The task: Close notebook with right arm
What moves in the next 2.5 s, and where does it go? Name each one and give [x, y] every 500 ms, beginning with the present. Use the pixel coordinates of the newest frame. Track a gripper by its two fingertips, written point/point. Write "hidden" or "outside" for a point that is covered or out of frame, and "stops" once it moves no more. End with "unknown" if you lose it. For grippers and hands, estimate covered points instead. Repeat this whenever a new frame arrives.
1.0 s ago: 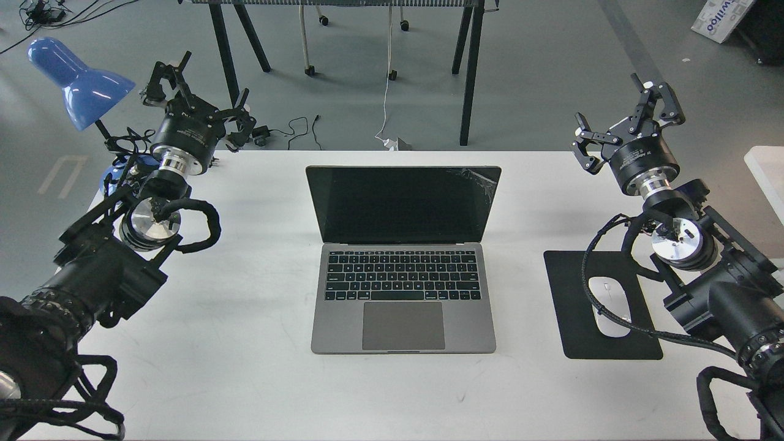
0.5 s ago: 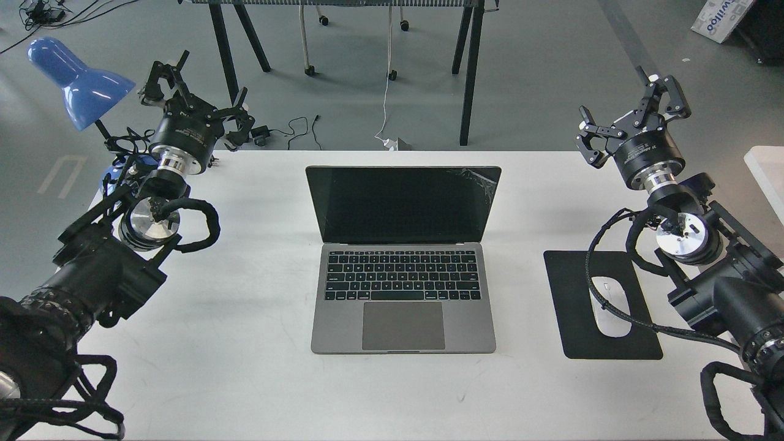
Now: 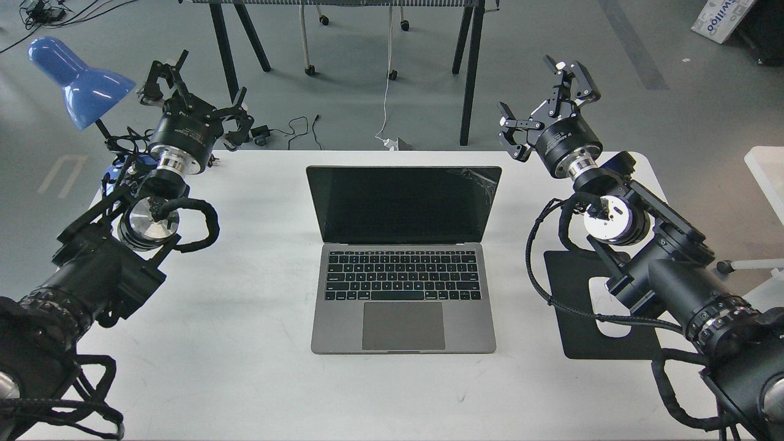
grey laptop: [403, 260] [403, 272] [403, 295] stops
robot's right gripper: [546, 60]/[503, 103] [486, 94]/[453, 141] [454, 163]/[436, 211] [441, 241]/[442, 285] [447, 252]/[452, 295] [522, 100]/[495, 148]

